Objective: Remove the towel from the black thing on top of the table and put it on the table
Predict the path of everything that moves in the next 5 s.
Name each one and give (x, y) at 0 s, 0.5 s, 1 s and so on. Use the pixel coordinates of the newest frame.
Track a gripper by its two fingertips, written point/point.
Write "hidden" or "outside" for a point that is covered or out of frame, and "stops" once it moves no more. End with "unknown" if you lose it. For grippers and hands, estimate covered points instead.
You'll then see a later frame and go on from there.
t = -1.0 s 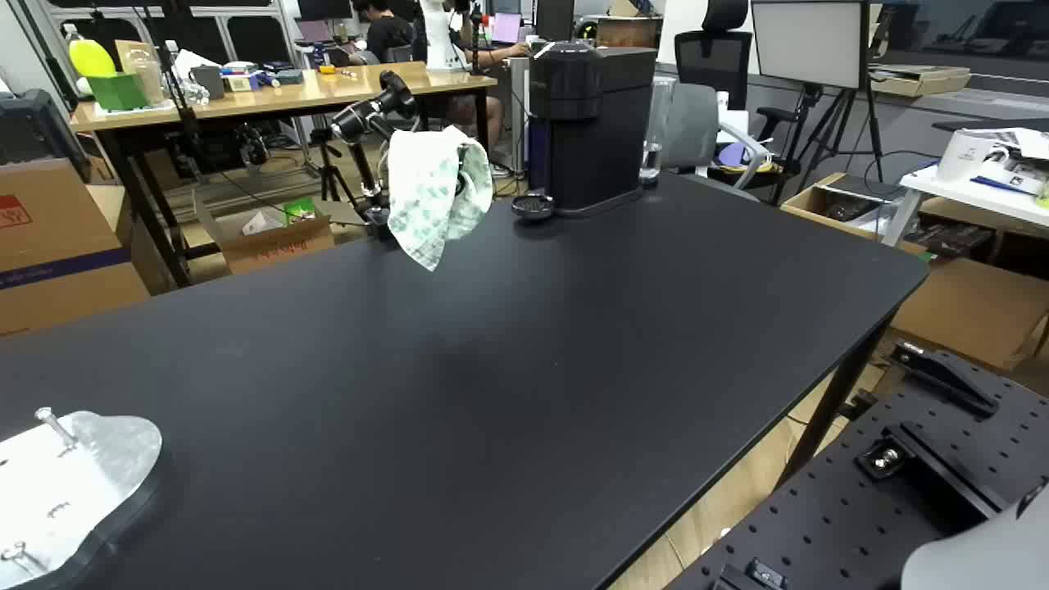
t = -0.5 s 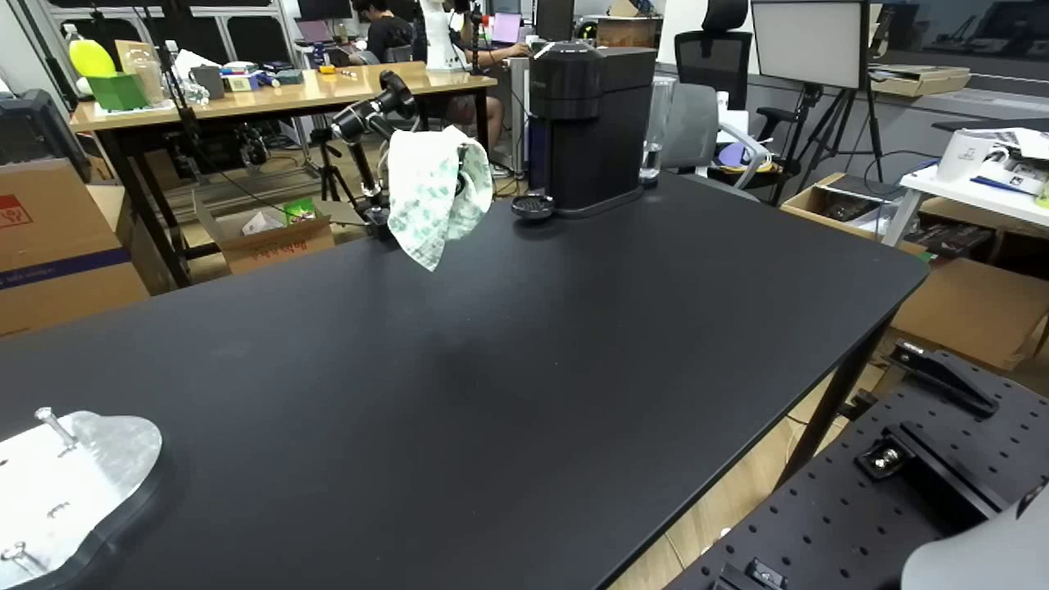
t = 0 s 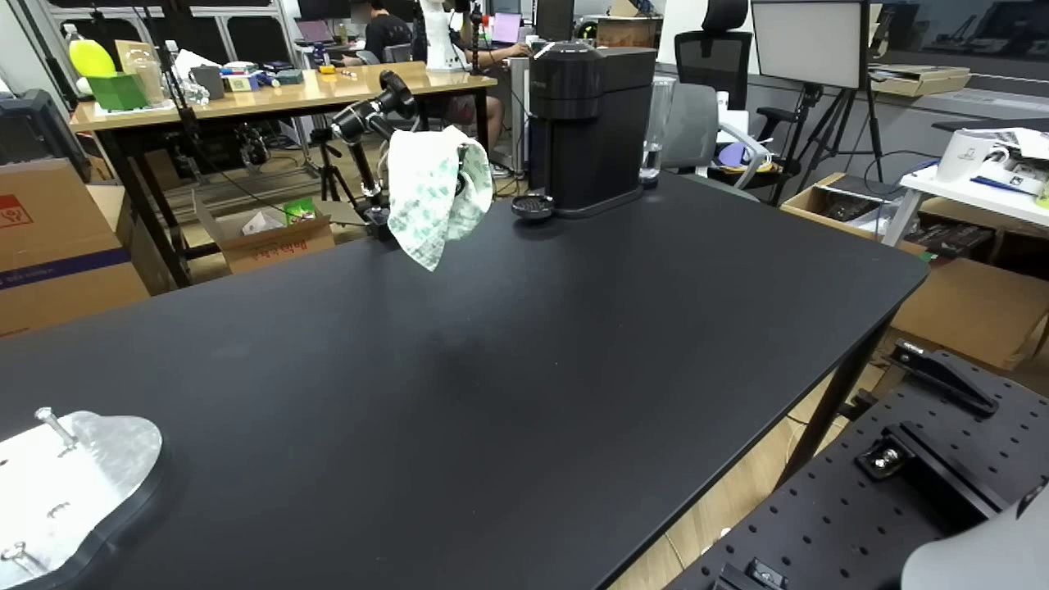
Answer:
white towel with green pattern: (436, 188) (436, 188) (436, 188) (436, 188) (436, 188) (436, 188) (436, 188) (435, 189) (437, 203) (445, 236) (453, 279)
black two-finger gripper: outside outside outside (450, 69)/(520, 52) (455, 93)/(525, 76) (449, 129)/(512, 112) (440, 143)/(486, 129) (436, 148)/(461, 138) (439, 153)/(447, 148) (442, 176)/(450, 170) (453, 215)/(460, 210)

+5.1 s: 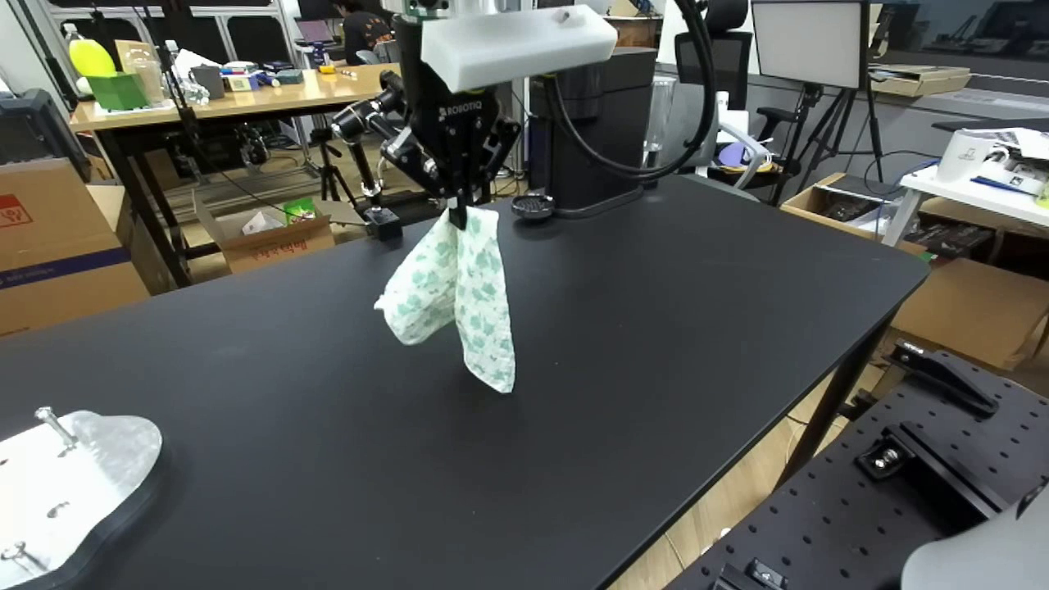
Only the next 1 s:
white towel with green pattern: (456, 292) (479, 308) (483, 341)
black two-finger gripper: (457, 228)/(464, 223) (469, 249)/(498, 237) (449, 275)/(521, 254)

